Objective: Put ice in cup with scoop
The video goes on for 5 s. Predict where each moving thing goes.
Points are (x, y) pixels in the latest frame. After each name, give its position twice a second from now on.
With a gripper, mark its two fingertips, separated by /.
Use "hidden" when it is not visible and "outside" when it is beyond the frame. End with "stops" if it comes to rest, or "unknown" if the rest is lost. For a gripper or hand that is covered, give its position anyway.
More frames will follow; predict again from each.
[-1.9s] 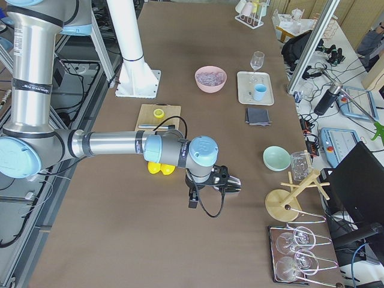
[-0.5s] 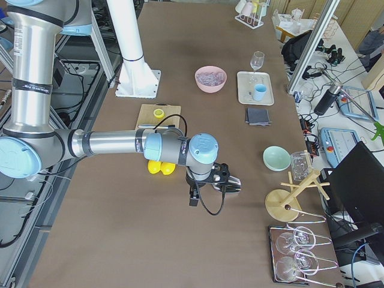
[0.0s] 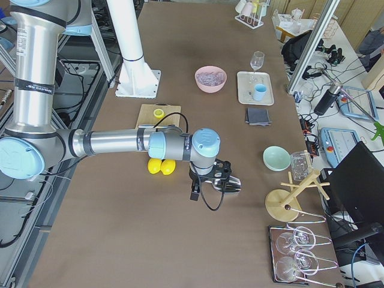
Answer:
metal scoop: (221, 182) (221, 182) (221, 182) (221, 182) (221, 182) (221, 184) (222, 179) (222, 163) (222, 147) (220, 130) (218, 113)
robot's left gripper: outside outside outside/(221, 3) (227, 12)/(218, 18) (223, 31)/(213, 35) (219, 42)/(208, 44) (218, 49)/(206, 50) (217, 55)/(205, 55) (218, 62)/(205, 61) (221, 67)/(208, 66) (221, 68)/(209, 66)
robot's right gripper: (198, 176)/(194, 196) (204, 168)/(199, 186) (206, 163)/(202, 180) (203, 167)/(200, 184) (201, 170)/(198, 185) (200, 176)/(198, 185) (199, 180)/(198, 183) (198, 165)/(198, 169) (201, 148)/(202, 152) (199, 139)/(201, 142) (204, 120)/(207, 122)

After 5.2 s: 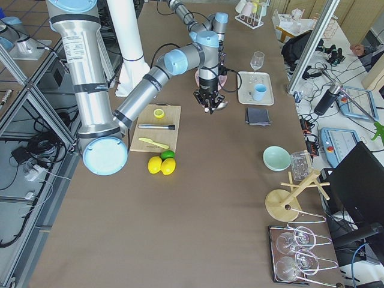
metal scoop: (217, 106) (217, 92) (217, 78) (215, 70) (211, 74) (209, 76) (210, 77) (211, 77) stops
robot's left gripper: (219, 69)/(207, 67) (217, 71)/(205, 70) (217, 71)/(204, 70) (216, 70)/(203, 69) (210, 69)/(197, 68) (208, 69)/(196, 68) (211, 71)/(198, 69) (213, 73)/(201, 72) stops
robot's right gripper: (207, 111)/(211, 112) (207, 95)/(212, 95) (213, 78)/(217, 78) (212, 70)/(216, 70) (210, 73)/(213, 73) (207, 74)/(211, 74) (207, 76)/(210, 76) (210, 76)/(213, 76) (211, 78)/(214, 78) (209, 84)/(213, 83) (209, 85)/(213, 84)

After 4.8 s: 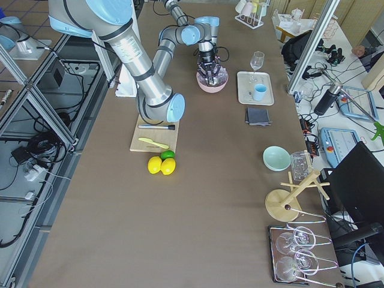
metal scoop: (213, 78) (214, 78) (215, 77) (215, 77) (215, 76) (216, 75) (216, 75) (217, 74) (218, 73) (219, 72) (228, 72)
clear ice cube: (224, 72) (228, 77) (229, 79) (230, 79) (230, 79) (231, 80) (231, 80) (231, 80) (231, 80) (231, 80) hidden
robot's right gripper: (209, 84)/(213, 84) (209, 87)/(212, 86) (207, 87)/(210, 87) (206, 87)/(210, 87) (207, 88)/(210, 88) (206, 88)/(209, 89) (206, 87)/(210, 87) (207, 87)/(210, 88) (207, 85)/(210, 87) (210, 83)/(213, 84) (220, 85)/(223, 87)

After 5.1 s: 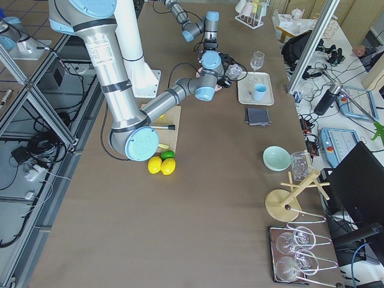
metal scoop: (230, 73) (245, 79) (253, 84) (252, 86) (251, 88) (252, 88) (250, 104) (241, 129) (232, 152) (228, 171) (226, 179)
robot's left gripper: (214, 67)/(202, 66) (211, 58)/(199, 58) (214, 47)/(201, 48) (216, 40)/(205, 41) (224, 26)/(216, 30) outside/(223, 2) outside outside outside outside outside
robot's right gripper: (223, 86)/(226, 88) (236, 91)/(238, 93) (240, 93)/(243, 95) (240, 94)/(243, 96) (239, 91)/(242, 93) (242, 90)/(246, 92) (239, 98)/(241, 101) (221, 126)/(221, 130) (207, 154)/(208, 158) (206, 171)/(206, 175) (205, 173)/(205, 177)

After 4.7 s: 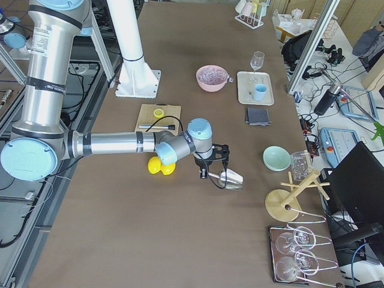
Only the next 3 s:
robot's right gripper: (206, 173)/(206, 177) (205, 174)/(205, 178) (204, 171)/(203, 182) (203, 163)/(203, 180) (205, 162)/(205, 181) (198, 174)/(198, 195) (194, 180)/(195, 201)

